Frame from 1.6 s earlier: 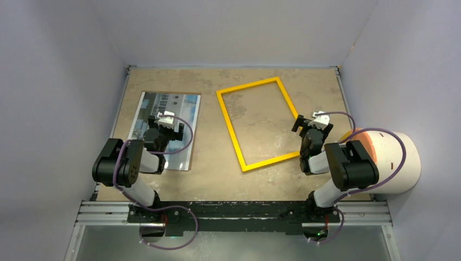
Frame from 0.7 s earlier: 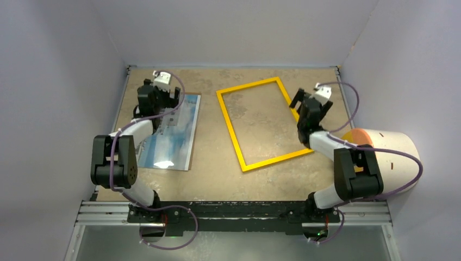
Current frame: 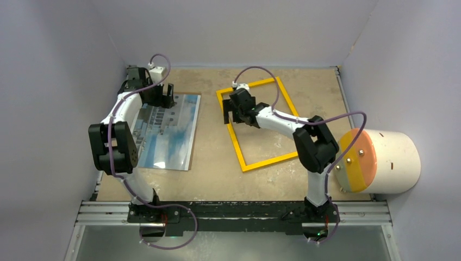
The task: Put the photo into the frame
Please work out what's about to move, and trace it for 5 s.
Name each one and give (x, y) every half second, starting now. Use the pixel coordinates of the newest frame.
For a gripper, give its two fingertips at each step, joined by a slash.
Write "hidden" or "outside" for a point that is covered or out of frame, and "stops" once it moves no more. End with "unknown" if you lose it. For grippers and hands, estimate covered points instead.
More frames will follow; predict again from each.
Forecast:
yellow wooden picture frame: (262, 122) (261, 122) (259, 122) (249, 119) (221, 111) (204, 107) (207, 105) (220, 105) (235, 106) (239, 111) (237, 116)
robot's left gripper: (157, 101)/(174, 104) (161, 108)/(178, 111) (163, 109)/(180, 113) (164, 111)/(181, 114) (164, 106)/(181, 109) (165, 100)/(181, 102) (164, 90)/(180, 92) (193, 65)/(208, 73) (205, 71)/(221, 78) (189, 112)/(205, 121) (187, 115)/(202, 126)
robot's right gripper: (229, 118)/(247, 116) (225, 130)/(241, 125) (227, 131)/(235, 129) (221, 126)/(224, 125) (190, 100)/(193, 101) (185, 83)/(187, 86) (198, 80)/(199, 82) (213, 78)/(215, 88) (232, 79)/(238, 88) (243, 94)/(253, 100) (250, 107)/(261, 111)

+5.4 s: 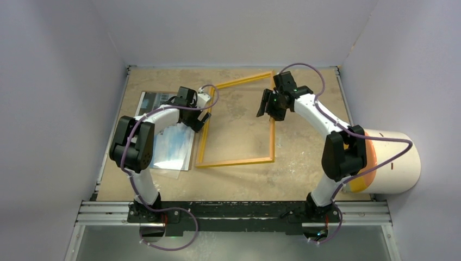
yellow wooden picture frame: (239, 120) (239, 126) (240, 127) (240, 129) (243, 129) (245, 130) (247, 130) stops
robot's left gripper: (185, 117)/(200, 128) (186, 118)/(200, 130) (186, 117)/(201, 130) (188, 117)/(201, 130) (193, 118)/(206, 133) (142, 88)/(162, 96) (109, 111)/(129, 114) (112, 116)/(132, 120) stops
robot's right gripper: (257, 116)/(269, 119) (261, 127)/(272, 131) (260, 125)/(274, 131) (266, 125)/(283, 131) (271, 119)/(289, 125) (206, 107)/(222, 109) (193, 116)/(207, 120) (190, 110)/(203, 115) (189, 107)/(201, 113) (186, 97)/(197, 104) (194, 103)/(206, 109)

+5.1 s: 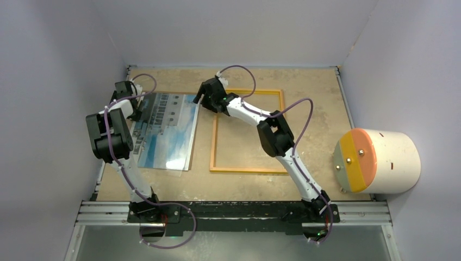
clear plastic sheet: (163, 132) (164, 132) (164, 132) (164, 130) (163, 131) (162, 131) (164, 131) (170, 131) (226, 121) (235, 130) (235, 131)
robot's left gripper: (114, 114)/(133, 119) (117, 113)/(135, 119) (117, 112)/(135, 119) (117, 112)/(135, 119) (117, 112)/(135, 119) (117, 112)/(135, 119) (117, 112)/(135, 119) (116, 114)/(135, 120) (123, 104)/(141, 112) (165, 105)/(179, 118) (171, 108)/(184, 121)
robot's right gripper: (195, 101)/(207, 107) (192, 97)/(205, 102) (191, 96)/(202, 102) (182, 88)/(192, 94) (181, 99)/(194, 102) (176, 96)/(192, 96) (178, 100)/(193, 100) (191, 105)/(191, 105) (250, 89)/(250, 89) (259, 109)/(276, 114) (259, 132)/(275, 141)

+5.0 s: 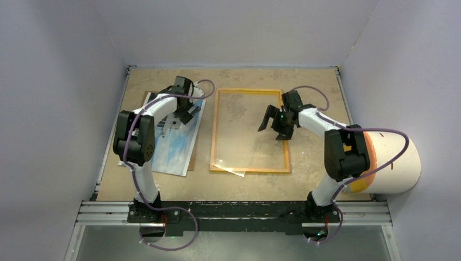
photo of building and sky: (164, 133) (164, 133) (164, 133) (164, 133) (164, 133) (164, 133) (160, 132) (153, 132) stops
clear plastic sheet: (235, 131) (233, 132) (229, 132) (231, 130) (240, 128) (247, 127) stops
brown backing board: (167, 130) (167, 130) (167, 130) (167, 130) (167, 130) (167, 130) (164, 130) (158, 129) stops
robot's left gripper: (170, 108)/(184, 121) (174, 110)/(188, 123) (175, 110)/(188, 123) (175, 110)/(188, 124) (176, 110)/(188, 123) (181, 105)/(194, 119) (189, 112)/(202, 126) (178, 109)/(190, 123) (191, 107)/(204, 120) (191, 110)/(204, 123) (192, 111)/(205, 124)
robot's right gripper: (259, 130)/(276, 138) (248, 134)/(260, 143) (243, 134)/(251, 145) (243, 126)/(245, 135) (239, 126)/(240, 127) (265, 125)/(265, 125) (269, 128)/(269, 128) (268, 125)/(268, 125) (268, 114)/(268, 114) (269, 120)/(269, 120) (272, 119)/(272, 119)

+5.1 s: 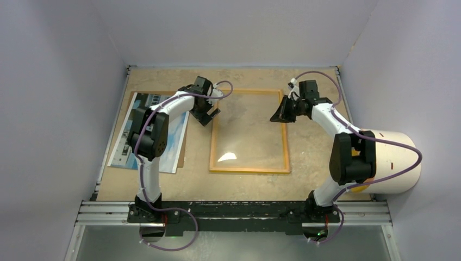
yellow wooden picture frame: (249, 130) (243, 132) stops
clear plastic sheet: (249, 129) (243, 130) (242, 127) (241, 125) (241, 131) stops
robot's left gripper: (192, 111)/(205, 124) (191, 111)/(204, 124) (175, 105)/(190, 114) (172, 103)/(188, 111) (172, 107)/(188, 115) (176, 109)/(191, 118) (180, 109)/(195, 118) (184, 113)/(199, 123) (185, 113)/(199, 123) stops
robot's right gripper: (270, 120)/(270, 120) (265, 126)/(265, 126) (262, 111)/(262, 111) (258, 105)/(258, 105) (259, 126)/(259, 126) (263, 127)/(263, 127) (264, 130)/(264, 130) (265, 132)/(265, 132) (264, 130)/(264, 130) (264, 127)/(264, 127) (261, 127)/(261, 127)

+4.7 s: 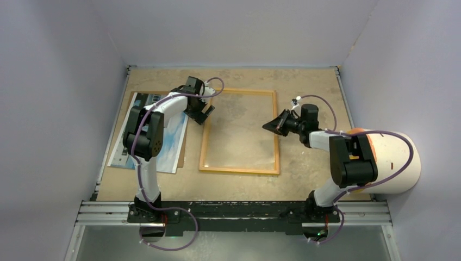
robot's left gripper: (188, 112)/(202, 123) (188, 112)/(202, 123) (189, 112)/(202, 123) (189, 112)/(202, 123) (188, 112)/(202, 123) (189, 112)/(203, 123) (189, 112)/(203, 123) (189, 112)/(202, 123) (192, 115)/(206, 126) (151, 87)/(168, 94) (103, 108)/(120, 112)
robot's right gripper: (263, 126)/(263, 126) (261, 126)/(261, 126) (259, 125)/(259, 125) (257, 126)/(260, 129) (252, 127)/(264, 134) (257, 130)/(273, 135) (260, 129)/(277, 134) (260, 128)/(276, 133) (257, 124)/(274, 129) (209, 111)/(227, 111) (182, 129)/(199, 128)

